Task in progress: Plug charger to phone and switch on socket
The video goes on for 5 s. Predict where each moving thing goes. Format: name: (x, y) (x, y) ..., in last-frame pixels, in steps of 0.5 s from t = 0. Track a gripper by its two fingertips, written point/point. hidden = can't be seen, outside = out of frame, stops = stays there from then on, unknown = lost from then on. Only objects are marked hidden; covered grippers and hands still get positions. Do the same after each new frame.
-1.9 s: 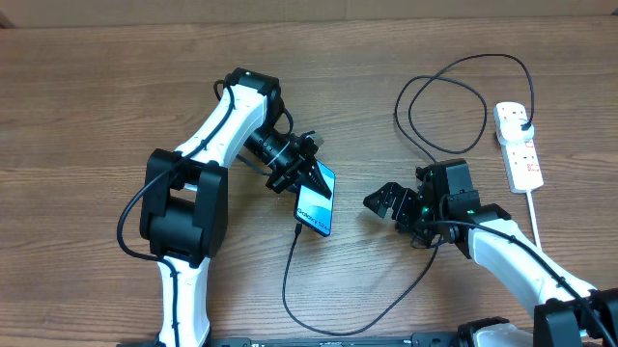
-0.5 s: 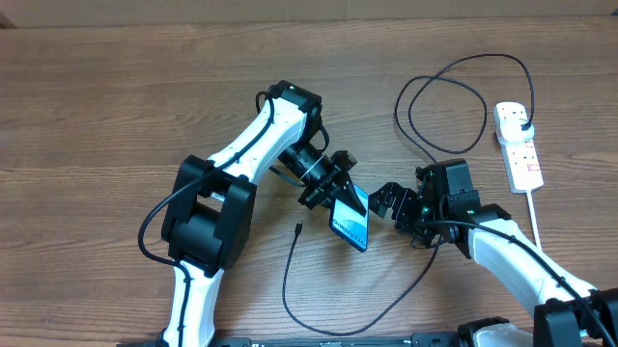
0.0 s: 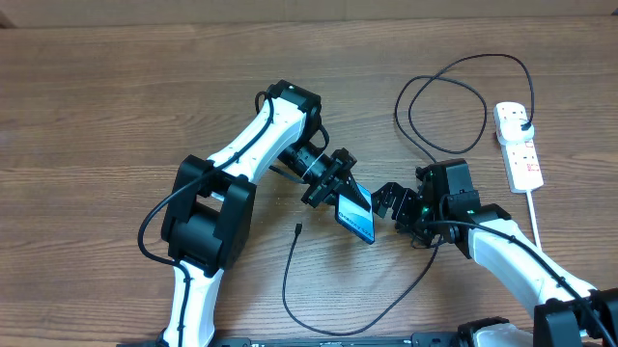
blue-screen smartphone: (354, 211) (354, 211) (354, 211) (355, 211) (355, 211) (355, 211) (355, 208) (355, 196) (350, 189) (323, 173) (320, 175)
robot's left gripper: (369, 209)/(369, 209) (369, 209)/(369, 209) (369, 209)/(369, 209) (369, 209)/(369, 209) (369, 209)/(369, 209) (369, 209)/(369, 209) (370, 206)/(370, 206) (367, 185)/(368, 185) (362, 186)/(363, 186) (338, 171)/(339, 171) (334, 173)/(334, 173)
robot's right gripper: (367, 203)/(397, 223) (367, 203)/(397, 223) (367, 203)/(397, 223) (367, 203)/(397, 223) (367, 203)/(397, 223) (367, 203)/(397, 223) (367, 203)/(397, 223) (367, 203)/(397, 223) (367, 203)/(397, 223) (367, 203)/(397, 223) (367, 195)/(387, 209)

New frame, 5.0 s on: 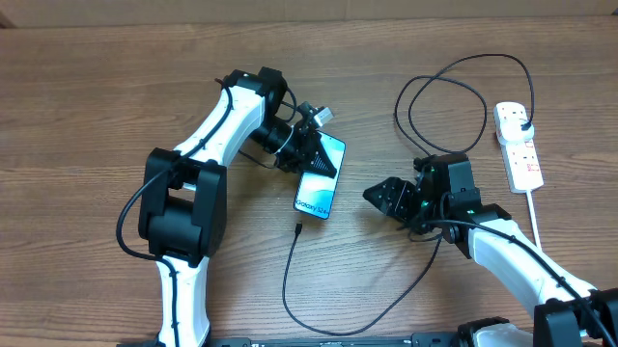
blue-screen smartphone: (320, 175) (305, 165) (279, 152) (271, 148) (272, 147) (272, 147) (272, 147) (272, 147) (272, 147) (272, 148) (290, 142)
robot's left gripper: (334, 173)/(334, 173) (315, 161)/(316, 161) (283, 146)/(284, 146) (282, 146)/(282, 146) (283, 144)/(283, 144) (283, 144)/(283, 144) (283, 143)/(283, 143) (283, 143)/(283, 143) (283, 143)/(283, 143) (282, 145)/(283, 145) (304, 136)/(304, 136)
robot's right gripper: (367, 195)/(387, 209) (340, 211)/(357, 218) (329, 214)/(351, 221) (328, 225)/(351, 230) (330, 209)/(357, 216) (312, 231)/(337, 234) (293, 235)/(312, 238) (290, 241)/(304, 243) (294, 241)/(302, 243) (306, 242)/(306, 242) (304, 218)/(304, 218)

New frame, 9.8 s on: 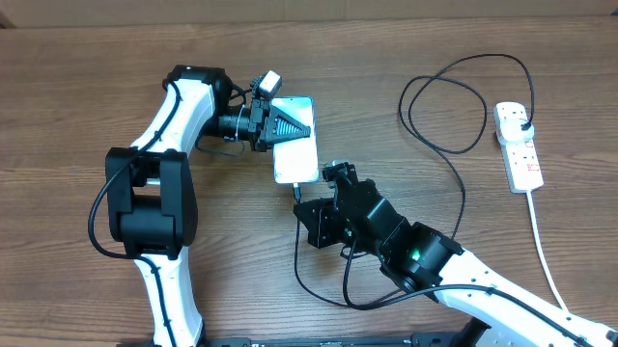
blue-screen smartphone: (295, 140) (295, 139) (293, 138) (289, 135) (287, 133) (289, 135) (291, 133) (294, 137) (299, 156) (304, 175) (303, 184)
robot's left gripper: (309, 132)/(309, 131) (309, 131)/(309, 131) (309, 129)/(309, 129) (303, 126)/(303, 125) (301, 124)/(301, 123) (304, 126)/(304, 126) (307, 125)/(307, 125) (307, 126)/(307, 125) (316, 155)/(316, 154) (309, 175)/(311, 175) (303, 181)/(309, 181)
robot's right gripper: (298, 209)/(298, 209) (300, 207)/(300, 207) (303, 204)/(303, 204) (304, 200)/(304, 200) (296, 197)/(296, 197) (297, 196)/(297, 196) (297, 190)/(297, 190) (295, 191)/(298, 190) (317, 176)/(356, 181) (351, 198)/(392, 210) (351, 198)/(392, 210)

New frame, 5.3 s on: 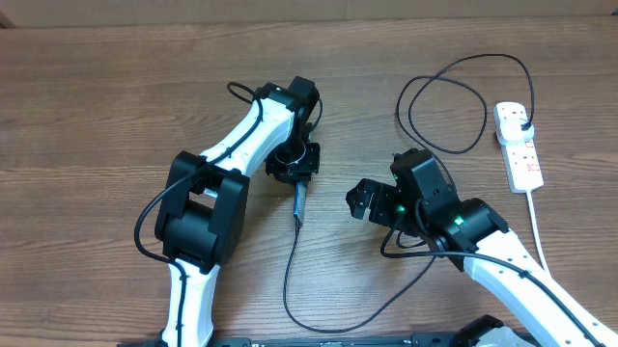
robot's left gripper: (297, 184)/(306, 183) (295, 182)/(309, 182) (293, 183)/(310, 182) (295, 182)/(309, 181) (296, 182)/(308, 181) (292, 182)/(312, 181) (290, 183)/(314, 181) (291, 182)/(312, 181) (249, 177)/(278, 167) (235, 179)/(274, 163) (237, 169)/(275, 154)
robot's right gripper: (351, 198)/(392, 210) (351, 198)/(392, 210) (351, 198)/(392, 210) (351, 198)/(392, 210) (351, 198)/(392, 210) (351, 198)/(392, 210) (351, 198)/(392, 210) (351, 198)/(392, 210) (351, 198)/(392, 210) (351, 198)/(392, 210) (374, 208)/(374, 208)

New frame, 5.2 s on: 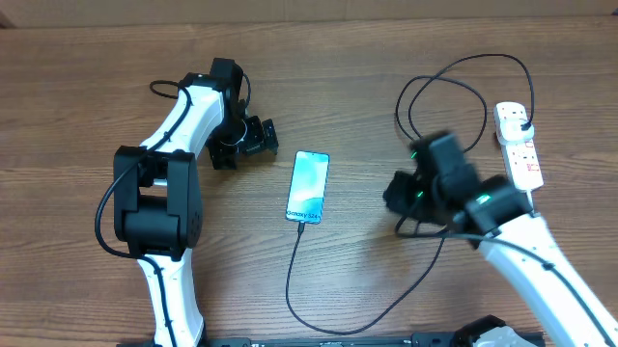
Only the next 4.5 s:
robot's right gripper: (388, 196)/(396, 199) (479, 123)/(525, 157) (526, 151)/(563, 188) (539, 143)/(567, 182) (535, 147)/(560, 185) (538, 146)/(559, 184) (537, 143)/(559, 181) (534, 144)/(556, 181) (531, 144)/(554, 181) (515, 150)/(542, 186)

